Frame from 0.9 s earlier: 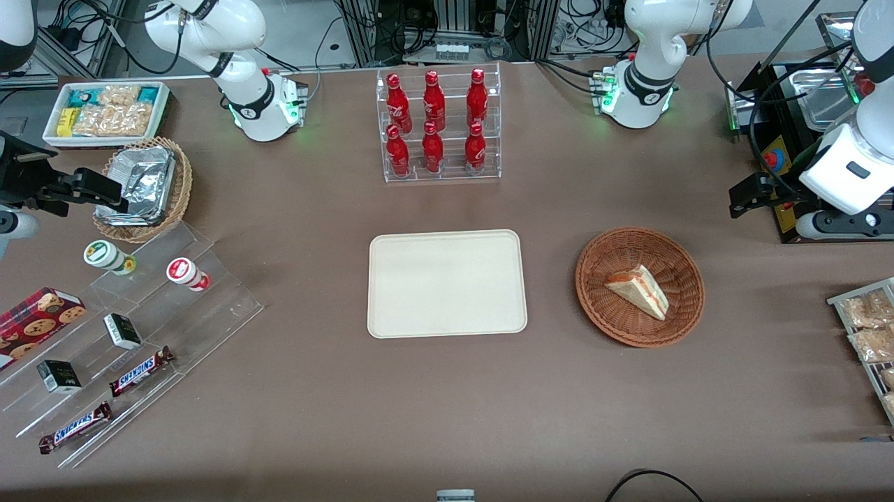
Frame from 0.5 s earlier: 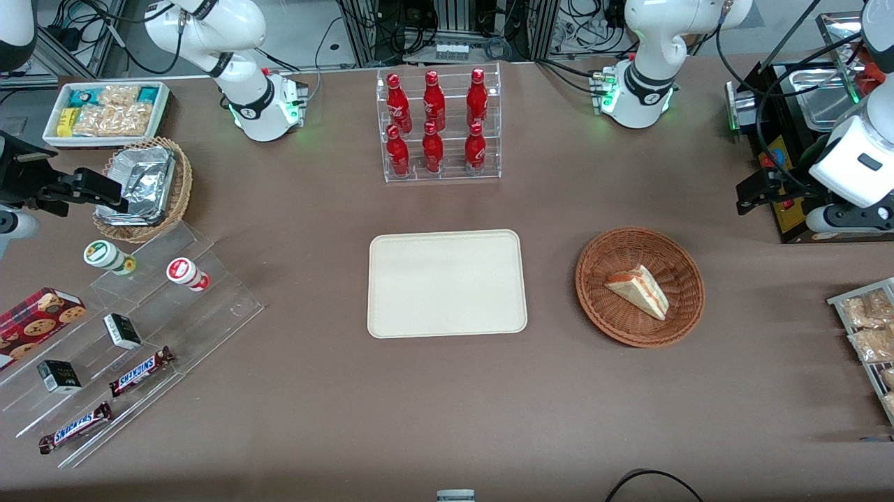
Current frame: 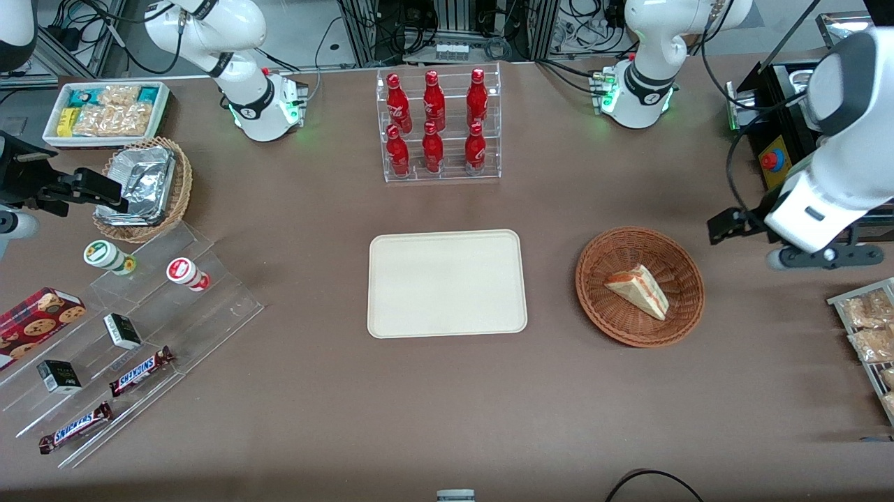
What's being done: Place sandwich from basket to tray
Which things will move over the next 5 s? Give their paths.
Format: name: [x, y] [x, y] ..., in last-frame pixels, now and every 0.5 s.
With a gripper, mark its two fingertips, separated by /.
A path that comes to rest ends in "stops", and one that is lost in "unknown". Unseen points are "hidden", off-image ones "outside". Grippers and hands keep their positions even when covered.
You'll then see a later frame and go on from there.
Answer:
triangular sandwich: [638, 290] [638, 290] [638, 290] [638, 290] [637, 288] [634, 284] [631, 279] [562, 280] [484, 280] [453, 277] [447, 273]
right gripper: [785, 265]/[827, 264] [728, 284]/[763, 275] [702, 289]/[727, 276] [676, 293]/[691, 277] [659, 295]/[667, 277] [654, 292]/[662, 275] [648, 290]/[657, 274] [565, 289]/[579, 281] [476, 289]/[495, 287] [443, 287]/[462, 287] [437, 286]/[458, 286]

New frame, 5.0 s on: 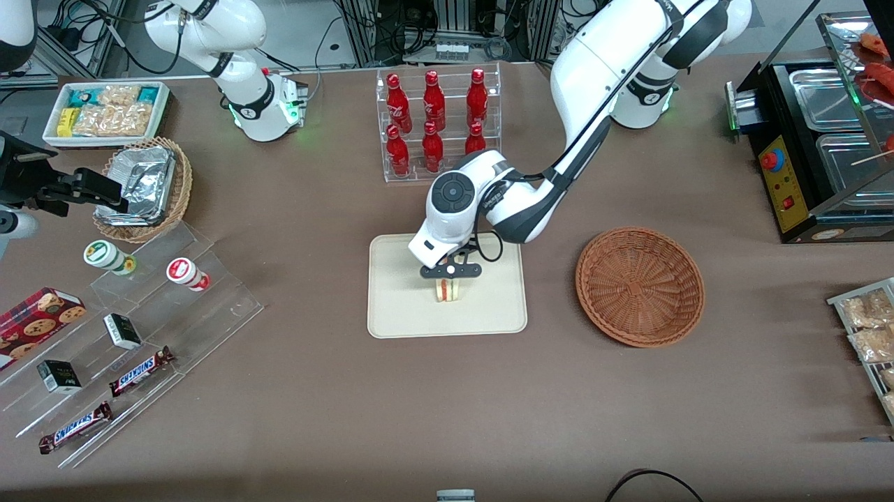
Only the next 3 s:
right gripper: [437, 286]/[458, 286] [437, 287]/[460, 287] [443, 283]/[479, 279] [561, 268]/[598, 265] [680, 253]/[718, 251] [800, 238]/[839, 238] [822, 232]/[861, 232]

